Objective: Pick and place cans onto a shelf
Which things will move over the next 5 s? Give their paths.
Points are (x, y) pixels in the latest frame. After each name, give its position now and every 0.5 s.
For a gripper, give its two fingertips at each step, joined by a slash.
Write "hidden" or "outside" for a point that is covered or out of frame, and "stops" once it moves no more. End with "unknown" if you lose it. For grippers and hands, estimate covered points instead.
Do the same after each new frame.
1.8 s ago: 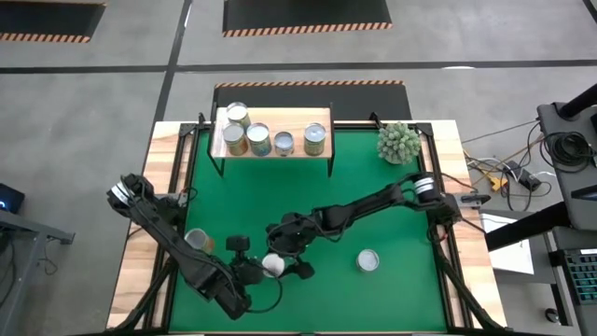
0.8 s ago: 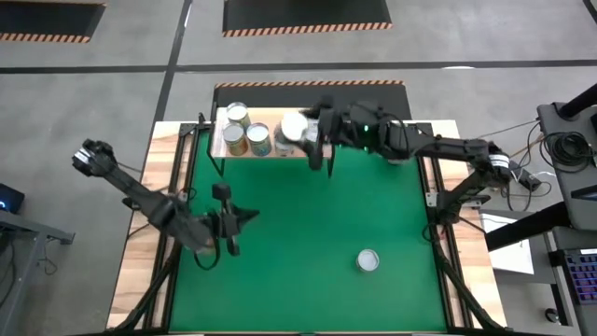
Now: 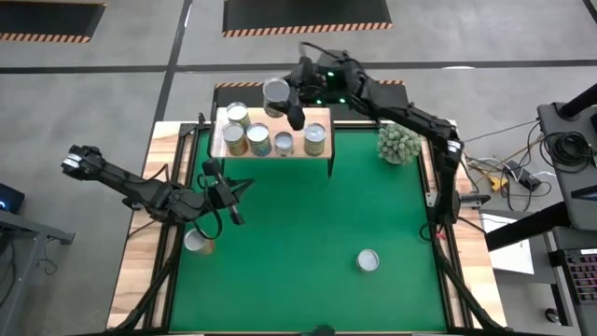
tall can with pale label: (276, 98) (272, 107) (272, 113) (272, 117) (272, 117) (272, 117) (263, 119) stops
robot's left gripper: (253, 178)/(253, 178) (247, 168)/(247, 168) (232, 156)/(232, 156) (232, 156)/(232, 156) (232, 156)/(232, 156) (232, 156)/(232, 156) (232, 156)/(232, 156) (232, 156)/(232, 156) (250, 177)/(250, 177) (245, 204)/(245, 204) (209, 241)/(209, 241)
robot's right gripper: (269, 102)/(274, 83) (268, 110)/(273, 94) (265, 115)/(270, 99) (264, 118)/(270, 101) (273, 107)/(278, 91) (286, 109)/(288, 106) (275, 109)/(275, 109) (277, 104)/(277, 104) (280, 135)/(280, 135) (307, 185)/(307, 185) (308, 184)/(308, 184)

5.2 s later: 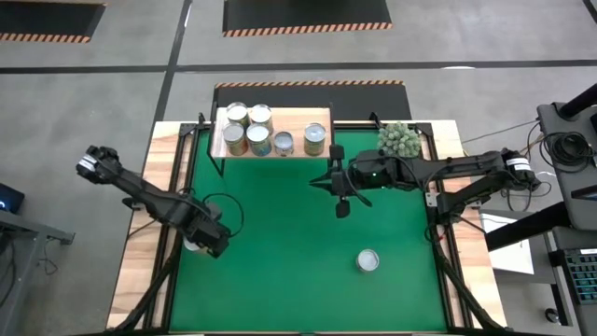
tall can with orange label: (199, 241) hidden hidden hidden hidden (252, 224) (278, 155) (284, 105) (291, 110) (298, 114) (301, 118)
robot's left gripper: (206, 241)/(206, 241) (194, 243)/(205, 248) (188, 236)/(210, 247) (188, 235)/(209, 245) (192, 237)/(208, 246) (233, 217)/(246, 232) (257, 147)/(269, 168) (266, 95)/(278, 116) (281, 89)/(290, 107) (287, 96)/(294, 115) (290, 99)/(297, 119)
robot's right gripper: (308, 183)/(308, 183) (311, 186)/(311, 186) (311, 186)/(311, 186) (311, 186)/(311, 186) (311, 186)/(311, 186) (325, 183)/(325, 183) (335, 182)/(335, 182) stops

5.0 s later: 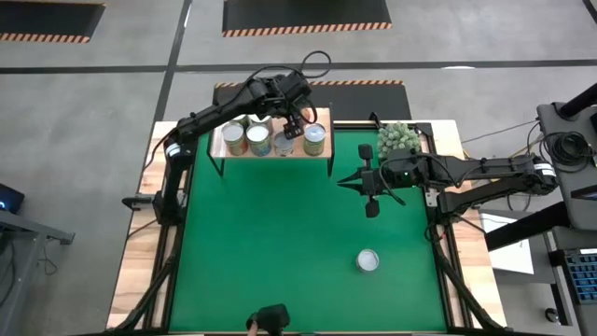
robot's left gripper: (290, 99)/(297, 119) (292, 100)/(300, 119) (294, 103)/(301, 122) (294, 103)/(301, 122) (294, 103)/(301, 122) (294, 101)/(302, 122) (298, 109)/(305, 131) (289, 125)/(295, 149) (272, 142)/(277, 166) (268, 144)/(273, 168) (268, 144)/(273, 168)
robot's right gripper: (337, 184)/(337, 184) (337, 184)/(337, 184) (337, 184)/(337, 184) (337, 184)/(337, 184) (337, 184)/(337, 184) (337, 184)/(337, 184) (337, 184)/(337, 184) (336, 156)/(336, 156) (310, 116)/(310, 116) (298, 105)/(298, 105) (304, 111)/(304, 111)

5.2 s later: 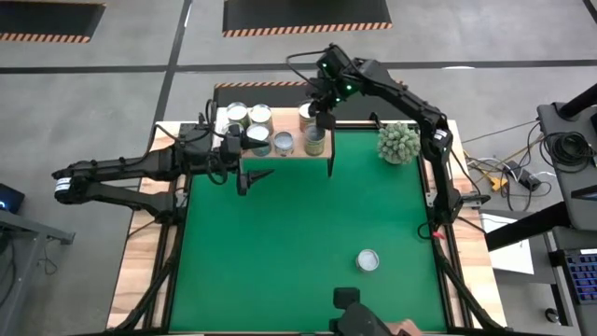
robot's left gripper: (268, 144)/(273, 168) (268, 144)/(273, 168) (268, 144)/(273, 168) (268, 144)/(273, 168) (268, 144)/(273, 168) (268, 145)/(273, 168) (264, 161)/(266, 184) (263, 169)/(265, 191) (261, 169)/(262, 191) (262, 169)/(263, 191) (263, 167)/(266, 188)
robot's right gripper: (309, 109)/(309, 109) (313, 110)/(313, 110) (314, 111)/(314, 111) (315, 109)/(315, 109) (314, 109)/(314, 109) (314, 104)/(314, 104) (312, 174)/(312, 174) (336, 239)/(336, 239) (367, 251)/(367, 251) (369, 253)/(370, 249) (369, 270)/(371, 249)

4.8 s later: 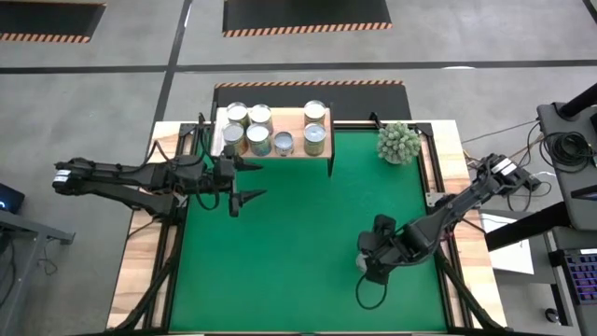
short can with silver lid: (368, 260) hidden hidden hidden (312, 201) (295, 169) (277, 122) (278, 110) (285, 116) hidden hidden
robot's left gripper: (263, 167)/(266, 188) (263, 167)/(266, 188) (263, 167)/(266, 188) (263, 169)/(266, 191) (255, 173)/(256, 195) (250, 168)/(253, 190) stops
robot's right gripper: (364, 260)/(367, 245) (370, 275)/(371, 252) (370, 274)/(371, 251) (362, 267)/(364, 250) (333, 237)/(335, 218) (302, 175)/(305, 154) (279, 129)/(283, 108) (285, 118)/(290, 100) (290, 135)/(292, 117) (292, 170)/(289, 153) (288, 165)/(287, 146)

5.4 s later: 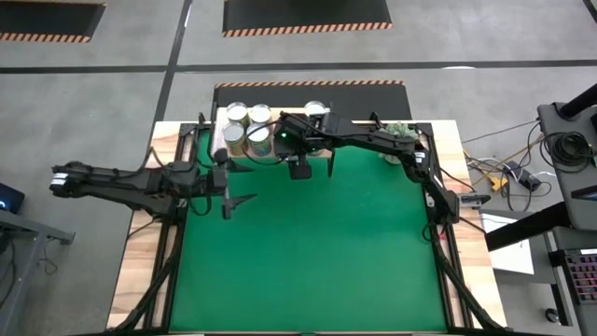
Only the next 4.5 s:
robot's left gripper: (254, 170)/(257, 192) (270, 182)/(272, 196) (275, 187)/(276, 198) (274, 188)/(276, 198) (263, 190)/(264, 202) (240, 185)/(240, 197) (236, 186)/(236, 197) (230, 178)/(232, 189) (235, 185)/(236, 194) (232, 182)/(232, 182)
robot's right gripper: (288, 160)/(287, 141) (287, 159)/(286, 139) (284, 155)/(284, 135) (285, 148)/(285, 128) (290, 164)/(288, 143) (297, 213)/(292, 190) (325, 217)/(321, 194) (361, 209)/(359, 185) (377, 194)/(380, 172) (385, 191)/(389, 169)

